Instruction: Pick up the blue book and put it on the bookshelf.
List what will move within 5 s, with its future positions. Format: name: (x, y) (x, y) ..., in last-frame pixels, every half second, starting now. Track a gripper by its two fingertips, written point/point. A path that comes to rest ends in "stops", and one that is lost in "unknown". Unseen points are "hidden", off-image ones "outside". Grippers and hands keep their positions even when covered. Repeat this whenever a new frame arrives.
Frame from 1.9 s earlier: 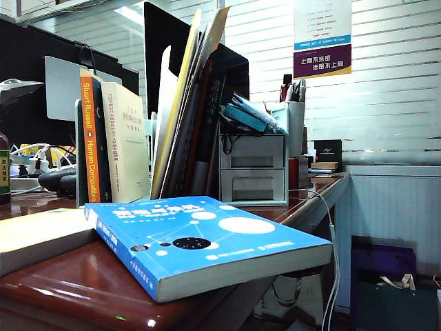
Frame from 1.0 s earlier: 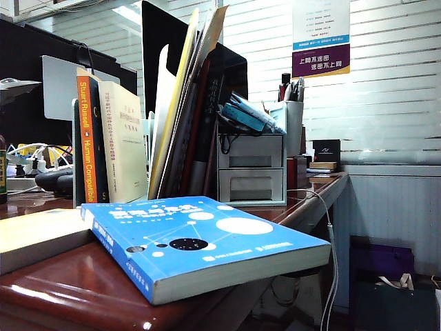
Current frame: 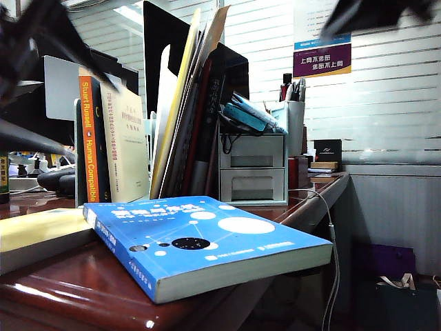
blue book: (201, 243) (201, 243) (201, 243) (202, 243) (203, 242) (196, 239) (210, 222) (215, 178) hidden hidden (112, 14)
yellow book: (43, 237) (43, 237) (43, 237) (43, 237) (44, 237) (56, 234) (67, 232) stops
robot's left gripper: (75, 157)/(119, 87) (79, 215)/(131, 145) (91, 245)/(143, 177) (107, 251)/(155, 183) (112, 248)/(158, 180) (136, 243)/(180, 176) (169, 198)/(173, 190) (187, 127)/(191, 119) (165, 10)/(168, 1) outside outside
robot's right gripper: (316, 44)/(316, 44) (296, 123)/(296, 123) (292, 183)/(292, 183) (283, 212)/(283, 212) (256, 223)/(256, 223) (242, 220)/(242, 220) (239, 217)/(239, 217) (251, 167)/(251, 167) (293, 84)/(293, 84) (298, 38)/(298, 38) (291, 16)/(291, 16)

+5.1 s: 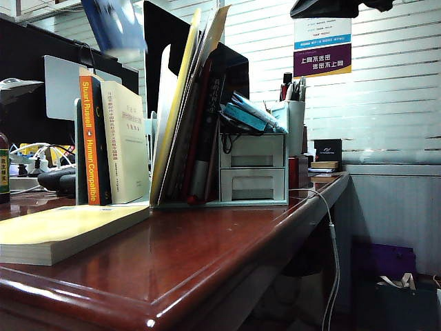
blue book: (112, 14) (121, 28) (132, 53) (134, 81) (139, 128) (134, 134) (134, 134) (135, 135) (140, 137) stops
robot's left gripper: outside outside (126, 31)/(131, 30) (134, 67)/(139, 67) (140, 67)/(150, 66) (106, 1)/outside (97, 32)/(135, 26) (118, 97)/(152, 92) (136, 107)/(142, 107) (113, 81)/(156, 78) outside
robot's right gripper: (290, 15)/(290, 15) (288, 14)/(288, 14) (287, 15)/(287, 15) (286, 14)/(286, 14) (286, 14)/(286, 14) (286, 14)/(286, 14) (285, 8)/(285, 8) (284, 1)/(284, 1) (284, 1)/(284, 1) (283, 1)/(283, 1) outside

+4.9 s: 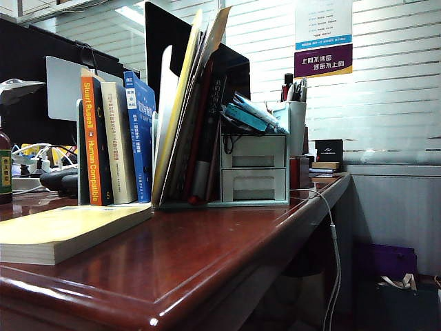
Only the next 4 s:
robot's right gripper: outside outside (406, 43)/(406, 43) (407, 57)/(407, 57) (407, 58)/(407, 58) (407, 58)/(407, 58) (409, 59)/(409, 59) outside outside

